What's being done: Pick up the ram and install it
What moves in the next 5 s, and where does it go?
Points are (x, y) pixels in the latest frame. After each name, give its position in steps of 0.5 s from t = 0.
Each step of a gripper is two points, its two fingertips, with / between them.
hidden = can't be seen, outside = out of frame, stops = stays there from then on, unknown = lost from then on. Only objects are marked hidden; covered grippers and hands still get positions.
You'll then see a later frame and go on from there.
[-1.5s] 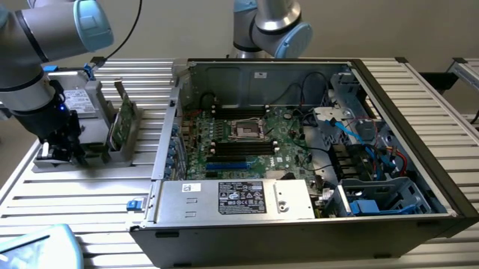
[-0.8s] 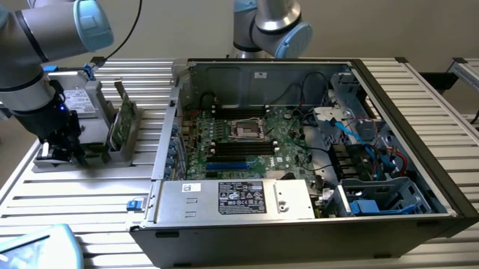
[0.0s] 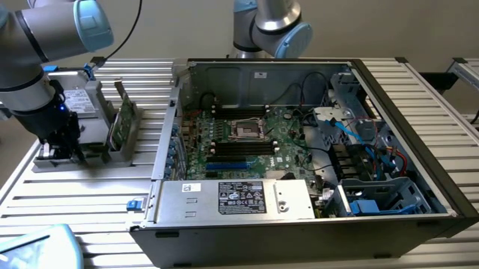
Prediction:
green RAM stick: (70, 158) (69, 157) (69, 157) (69, 156) (68, 156) (67, 154) (65, 151) (60, 147) (56, 140) (55, 134) (59, 128)
gripper: (77, 158)/(76, 159) (77, 158)/(76, 159) (77, 158)/(76, 159) (77, 157)/(76, 159) (75, 155)/(75, 157) (74, 154)/(74, 155) (72, 151)/(72, 153) (68, 146)/(67, 147) (64, 139)/(63, 140) (65, 133)/(64, 135) (67, 127)/(66, 128)

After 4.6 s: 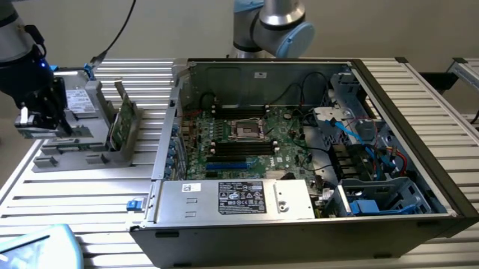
green RAM stick: (55, 132) (60, 127) (65, 121) (70, 116) (76, 111) (86, 108) (95, 102) (105, 97) (116, 92) (127, 88) (138, 83)
gripper: (65, 132)/(64, 133) (68, 126)/(67, 127) (72, 118)/(71, 119) (79, 113)/(78, 114) (87, 111)/(87, 112) (98, 107)/(97, 108) (108, 101)/(107, 103) (116, 94)/(116, 96) (125, 87)/(124, 89) (137, 83)/(136, 85) (150, 82)/(150, 84)

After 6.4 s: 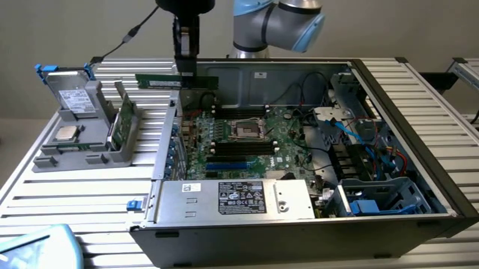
green RAM stick: (177, 81) (191, 81) (205, 80) (219, 80) (233, 80) (246, 81) (256, 83) (258, 86) (258, 88) stops
gripper: (189, 82)/(189, 83) (203, 81)/(203, 82) (217, 80)/(217, 82) (230, 80)/(231, 81) (244, 79)/(244, 81) (257, 80)/(257, 82) (268, 82)/(269, 83) (268, 85)/(269, 87) (267, 88)/(267, 89) (265, 90)/(265, 92) (265, 92)/(265, 93)

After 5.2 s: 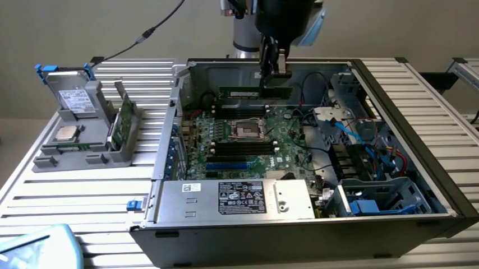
green RAM stick: (256, 93) (256, 93) (256, 93) (256, 93) (254, 97) (252, 101) (248, 105) (245, 108) (245, 111) (245, 113) (247, 115)
gripper: (265, 92)/(265, 94) (265, 92)/(265, 94) (265, 92)/(265, 94) (265, 92)/(265, 94) (264, 96)/(264, 97) (263, 100)/(263, 101) (258, 104)/(259, 105) (254, 107)/(254, 109) (254, 110)/(254, 112) (254, 112)/(254, 114) (256, 115)/(256, 116)

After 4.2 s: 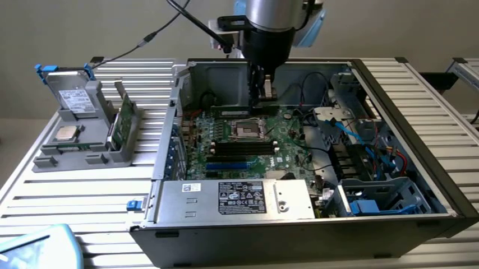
green RAM stick: (245, 112) (246, 114) (248, 116) (250, 118) (251, 120) (250, 123) (248, 127) (247, 129) (245, 132) (245, 135) (245, 137)
gripper: (254, 111)/(254, 113) (254, 113)/(255, 115) (258, 116)/(258, 117) (259, 118)/(259, 120) (259, 121)/(259, 122) (258, 124)/(258, 125) (256, 127)/(256, 128) (254, 130)/(255, 131) (253, 133)/(253, 134) (252, 136)/(253, 137) (252, 138)/(252, 140)

